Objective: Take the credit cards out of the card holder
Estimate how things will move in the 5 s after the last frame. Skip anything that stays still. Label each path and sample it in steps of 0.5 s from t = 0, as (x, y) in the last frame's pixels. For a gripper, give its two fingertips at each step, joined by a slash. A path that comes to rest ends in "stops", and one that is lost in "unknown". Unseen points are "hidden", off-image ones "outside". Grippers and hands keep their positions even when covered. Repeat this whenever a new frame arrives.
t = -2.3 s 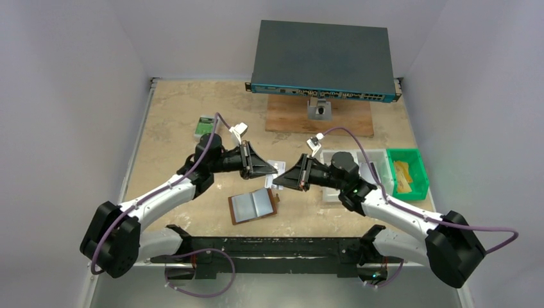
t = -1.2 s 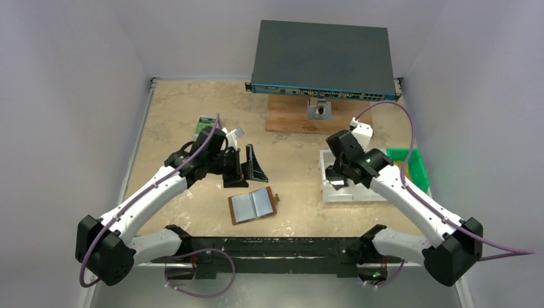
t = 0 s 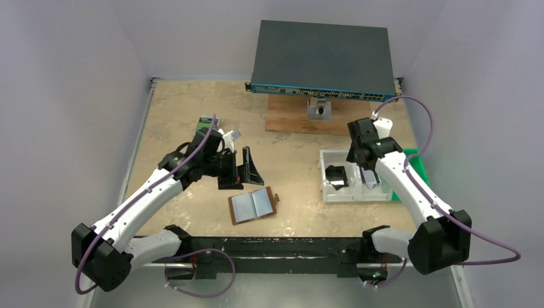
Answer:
robot's left gripper: (244, 187)/(262, 181) (234, 187)/(254, 181) (215, 198)/(237, 189) (205, 197)/(225, 183) (209, 199)/(227, 183) (210, 198)/(228, 183) (211, 200)/(229, 185) (221, 200)/(229, 195) (237, 200)/(237, 200) (241, 203)/(241, 203) (244, 203)/(244, 203)
robot's right gripper: (360, 160)/(379, 166) (330, 153)/(345, 158) (271, 183)/(283, 182) (242, 207)/(252, 204) (240, 208)/(250, 204) (241, 207)/(250, 203) (243, 208)/(250, 205) (249, 205)/(249, 205) stops

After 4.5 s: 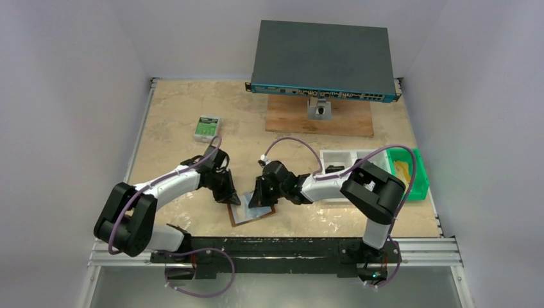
robot's left gripper: (240, 203)/(240, 203) (244, 203)/(244, 203) (246, 203)/(246, 203) (261, 197)/(261, 197) (264, 198)/(264, 198) (252, 193)/(253, 193) (226, 196)/(235, 192) (219, 201)/(230, 196) (220, 201)/(229, 195) (224, 201)/(229, 198) (236, 208)/(236, 208)
robot's right gripper: (250, 206)/(250, 206) (248, 206)/(250, 206) (245, 198)/(252, 198) (257, 188)/(264, 188) (262, 195)/(269, 194) (246, 205)/(253, 203) (235, 206)/(245, 202) (234, 209)/(246, 204) (243, 211)/(255, 206) (248, 208)/(249, 207) (250, 208)/(251, 208)

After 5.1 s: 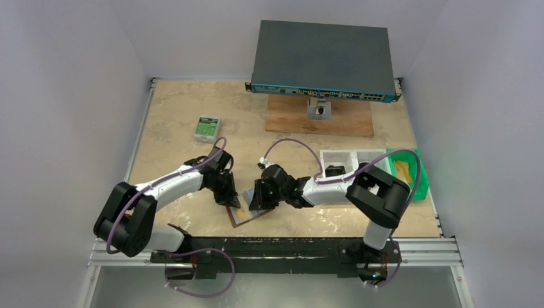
robot's left gripper: (239, 205)/(239, 205) (242, 203)/(242, 203) (251, 198)/(251, 198) (261, 198)/(262, 198) (258, 194)/(260, 194) (240, 195)/(242, 195) (232, 205)/(233, 204) (237, 205)/(238, 205) (241, 204)/(242, 204) (245, 203)/(245, 203) (236, 202)/(237, 202)
robot's right gripper: (250, 208)/(252, 208) (247, 208)/(251, 207) (252, 198)/(258, 197) (262, 195)/(269, 194) (262, 200)/(269, 199) (250, 205)/(257, 204) (246, 211)/(252, 210) (244, 208)/(250, 207) (247, 207)/(252, 206) stops

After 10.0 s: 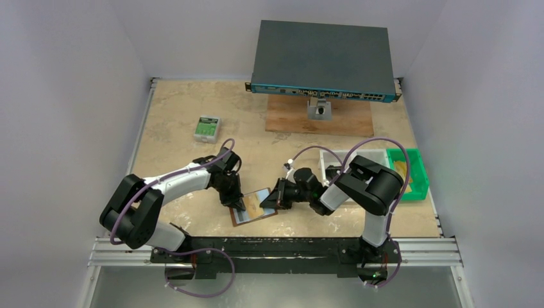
gold credit card: (252, 205) (252, 205) (254, 205) (265, 203) (271, 197) (284, 182) (317, 162) hidden (403, 172) stops
robot's left gripper: (243, 208)/(243, 208) (243, 208)/(243, 208) (243, 208)/(243, 208) (243, 208)/(243, 208) (241, 200)/(241, 200) (237, 182)/(252, 179) (238, 180)/(255, 177) (239, 182)/(255, 180) stops
robot's right gripper: (262, 205)/(262, 205) (261, 204)/(262, 205) (258, 204)/(258, 204) (269, 201)/(269, 201) (273, 195)/(273, 195) (284, 179)/(284, 179) (336, 158)/(336, 158) (393, 162)/(393, 162) (412, 166)/(412, 166) (407, 171)/(410, 176) (397, 153)/(412, 173)

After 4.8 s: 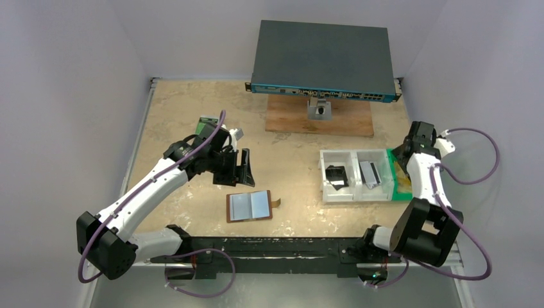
robot's left gripper: (237, 184)/(254, 183) (231, 185)/(248, 183) (218, 204)/(233, 199) (221, 206)/(224, 205) (230, 208)/(230, 208) (231, 208)/(231, 208) (229, 210)/(229, 210) (231, 203)/(233, 202) (233, 206)/(237, 205) stops
robot's right gripper: (402, 160)/(414, 179) (355, 147)/(375, 161) (287, 167)/(304, 171) (245, 204)/(258, 202) (242, 207)/(254, 205) (247, 206)/(252, 205) (249, 205)/(249, 205) (245, 205)/(245, 205) stops

